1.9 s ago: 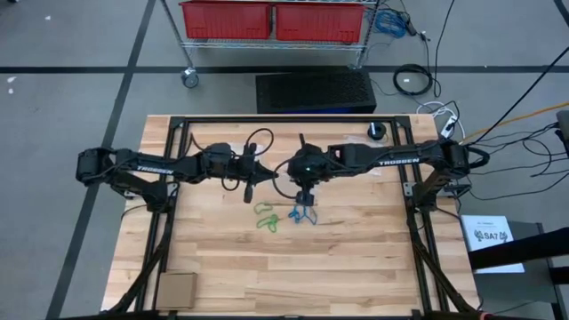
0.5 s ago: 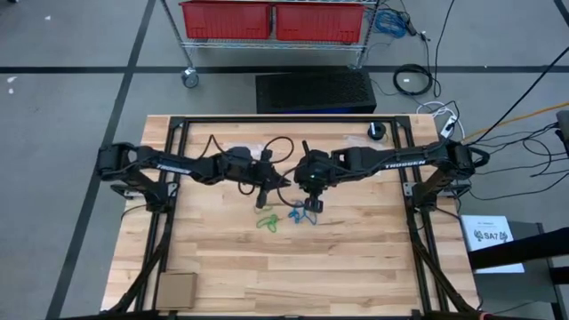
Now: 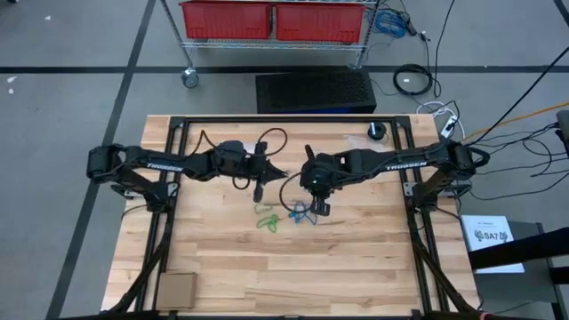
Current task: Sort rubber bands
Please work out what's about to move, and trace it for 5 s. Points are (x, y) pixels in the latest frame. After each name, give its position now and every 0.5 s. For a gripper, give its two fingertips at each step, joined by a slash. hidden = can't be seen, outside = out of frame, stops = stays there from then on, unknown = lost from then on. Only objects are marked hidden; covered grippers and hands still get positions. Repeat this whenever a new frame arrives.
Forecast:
clear plastic bag: (293, 179) (290, 176) (289, 180) (289, 180) (288, 179) (288, 178) (287, 178) (284, 178) (281, 177) (282, 177) (280, 172)
robot's left gripper: (287, 174)/(287, 174) (282, 172)/(282, 172) (283, 177)/(283, 177) (283, 177)/(283, 177) (283, 176)/(283, 176) (282, 174)/(282, 174) (283, 176)/(283, 176) (281, 173)/(281, 173) (276, 175)/(276, 175) (276, 174)/(276, 174) (268, 162)/(268, 162)
robot's right gripper: (311, 192)/(311, 192) (320, 199)/(320, 196) (299, 180)/(299, 179) (296, 178)/(296, 178) (294, 179)/(294, 179) (289, 183)/(289, 180) (288, 178)/(290, 173) (283, 178)/(283, 178) (279, 179)/(279, 178) (281, 185)/(286, 173) (311, 196)/(315, 184)

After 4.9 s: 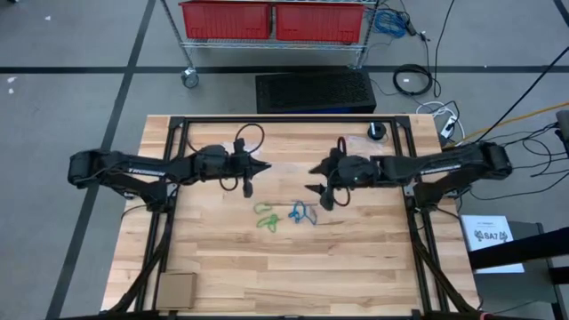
blue rubber band: (309, 215) (309, 215) (310, 214) (316, 210) (303, 184) (288, 160) (283, 165) (281, 166) (286, 155) (283, 159) (280, 160)
robot's right gripper: (305, 186)/(309, 173) (309, 215)/(316, 205) (310, 216)/(315, 210) (318, 210)/(318, 210) (304, 167)/(304, 167) (290, 156)/(290, 156) (284, 158)/(284, 158) (282, 163)/(282, 163) (290, 150)/(290, 150) (288, 152)/(288, 152) (284, 161)/(284, 161)

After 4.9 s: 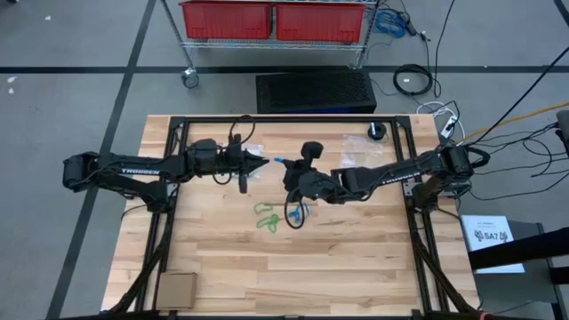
blue rubber band: (301, 212) (301, 212) (301, 212) (301, 212) (301, 212) (301, 212) (301, 212) (301, 212) (297, 209) (286, 186) (282, 164)
robot's right gripper: (284, 160)/(284, 160) (280, 162)/(280, 162) (279, 164)/(279, 164) (279, 170)/(279, 170) (282, 174)/(284, 164) (292, 174)/(293, 168) (304, 213)/(304, 211) (303, 207)/(304, 200) (300, 203)/(300, 203) (287, 180)/(287, 180) (289, 152)/(289, 152)

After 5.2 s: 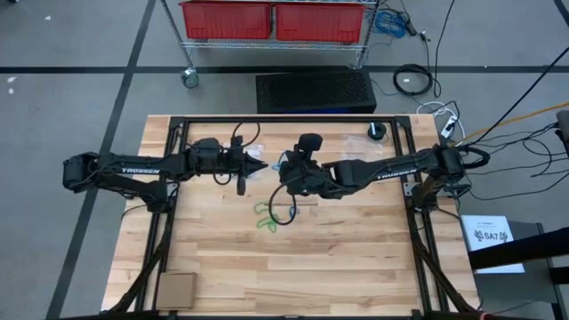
blue rubber band: (282, 167) hidden hidden hidden hidden hidden (272, 176) stops
blue rubber band: (283, 158) (281, 156) (280, 157) hidden hidden hidden (274, 178) stops
blue rubber band: (294, 212) (294, 212) (294, 212) (294, 212) (294, 212) (294, 212) (294, 212) (294, 212) (293, 205) (284, 171) (283, 159)
robot's right gripper: (287, 151)/(287, 151) (285, 150)/(285, 150) (284, 151)/(284, 151) (279, 162)/(279, 162) (276, 165)/(277, 164) (282, 162)/(285, 152) (296, 213)/(298, 207) (293, 216)/(296, 206) (295, 207)/(295, 206) (284, 165)/(284, 165) (287, 155)/(287, 155)

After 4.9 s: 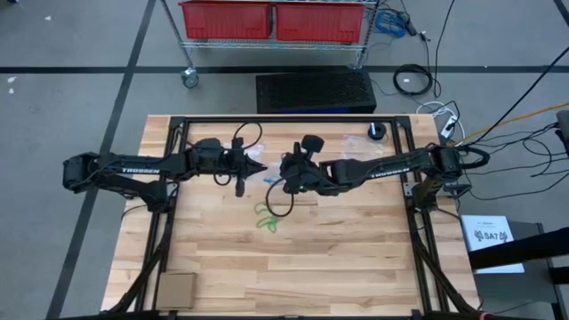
clear plastic bag: (276, 174) (276, 174) (275, 173) (275, 173) (275, 173) (274, 174) (274, 174) (290, 176) (291, 166) (285, 165) (281, 168)
clear plastic bag: (362, 156) (362, 156) (362, 156) (362, 156) (362, 156) (362, 156) (362, 156) (362, 156) (362, 156) (362, 156) (351, 163)
blue rubber band: (272, 180) (272, 180) (271, 178) (270, 178) (270, 178) hidden (274, 177) (289, 180) (290, 169) (288, 161) (287, 161)
blue rubber band: (274, 180) (274, 181) (273, 180) (272, 180) (272, 180) hidden (276, 178) (291, 181) (291, 169) (288, 162) (287, 162)
blue rubber band: (284, 157) (281, 166) (282, 166) (283, 168) (284, 168) hidden (278, 174) (293, 179) (293, 167) (290, 159) (290, 158)
robot's left gripper: (266, 167)/(266, 167) (267, 167)/(267, 167) (266, 166)/(266, 166) (266, 166)/(266, 166) (266, 166)/(266, 166) (267, 168)/(267, 168) (266, 166)/(266, 166) (280, 172)/(280, 172) (280, 150)/(280, 151) (280, 141)/(282, 148) (278, 140)/(280, 148)
robot's right gripper: (288, 154)/(288, 154) (284, 164)/(284, 164) (284, 167)/(284, 167) (287, 170)/(287, 170) (289, 168)/(289, 168) (276, 172)/(276, 171) (285, 175)/(287, 165) (325, 177)/(326, 174) (343, 174)/(347, 166) (342, 168)/(346, 161) (334, 168)/(334, 167)

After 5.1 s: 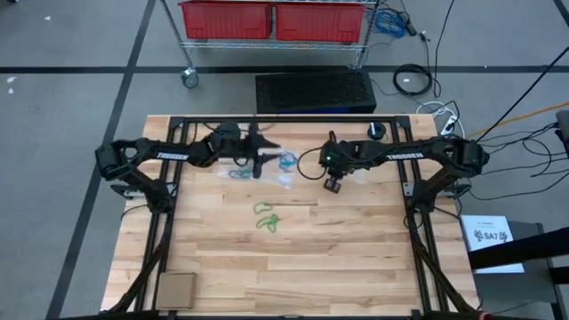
clear plastic bag: (349, 165) (321, 173) (309, 179) (297, 190) (293, 192) (293, 189) (293, 185) (292, 187) (291, 191) (292, 191) (308, 195)
robot's left gripper: (280, 148)/(281, 156) (291, 172)/(290, 182) (293, 179)/(292, 189) (291, 181)/(290, 187) (283, 174)/(283, 174) (280, 178)/(280, 178) (280, 178)/(280, 178) (282, 189)/(281, 192) (279, 191)/(278, 196) (274, 186)/(274, 186) (267, 174)/(267, 174)
robot's right gripper: (329, 171)/(329, 171) (305, 178)/(305, 178) (299, 181)/(299, 181) (299, 182)/(299, 182) (319, 203)/(320, 196) (319, 199)/(318, 192) (313, 196)/(313, 195) (309, 197)/(309, 197) (309, 204)/(309, 198) (297, 211)/(298, 204) (316, 211)/(316, 211)

